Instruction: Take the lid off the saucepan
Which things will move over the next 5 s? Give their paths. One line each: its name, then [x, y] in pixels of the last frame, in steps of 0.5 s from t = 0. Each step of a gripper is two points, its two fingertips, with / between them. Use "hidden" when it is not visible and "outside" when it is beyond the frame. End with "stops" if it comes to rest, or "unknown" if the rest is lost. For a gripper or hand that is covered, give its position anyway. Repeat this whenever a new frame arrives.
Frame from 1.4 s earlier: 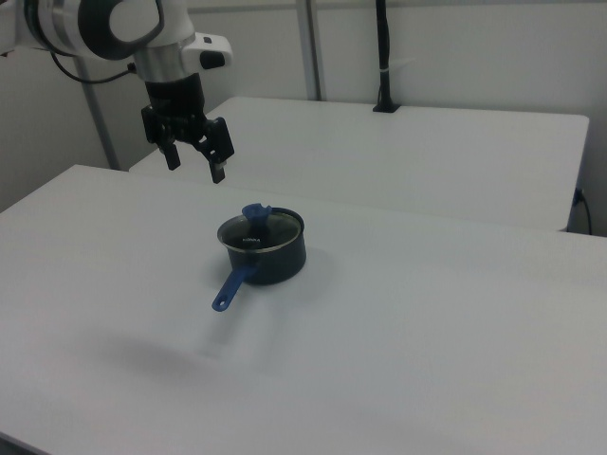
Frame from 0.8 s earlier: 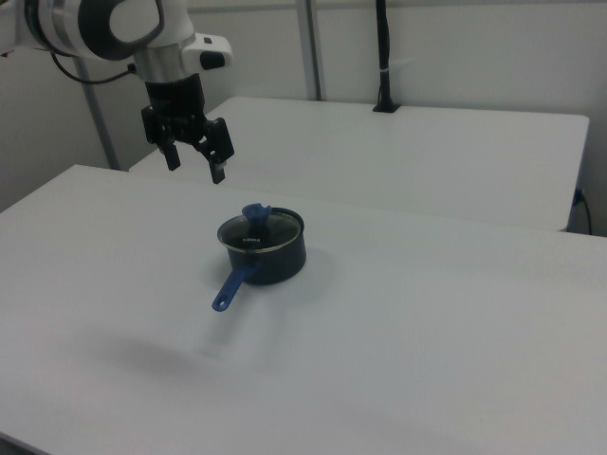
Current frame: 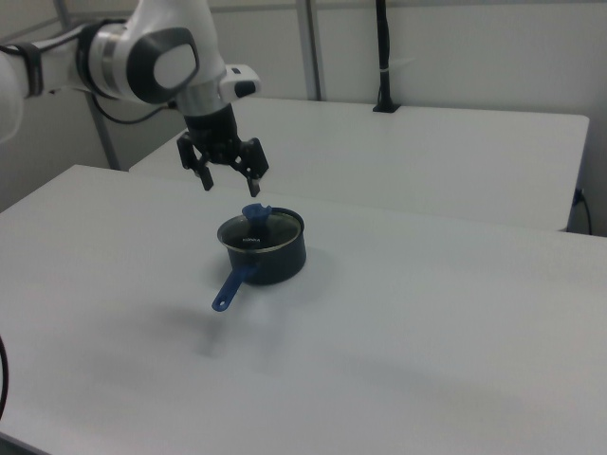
glass lid with blue knob: [259, 229] [259, 229] [258, 228] [245, 233] [201, 258] [157, 283] [178, 301] [186, 306] [187, 308] stops
gripper: [255, 194]/[212, 189] [267, 213]/[235, 203] [266, 219]/[240, 208] [266, 219]/[247, 210] [235, 202]/[213, 195] [166, 263]/[138, 261] [195, 289]/[171, 290] [198, 285]/[166, 283] [203, 238]/[173, 233] [219, 179]/[193, 163] [241, 174]/[200, 165]

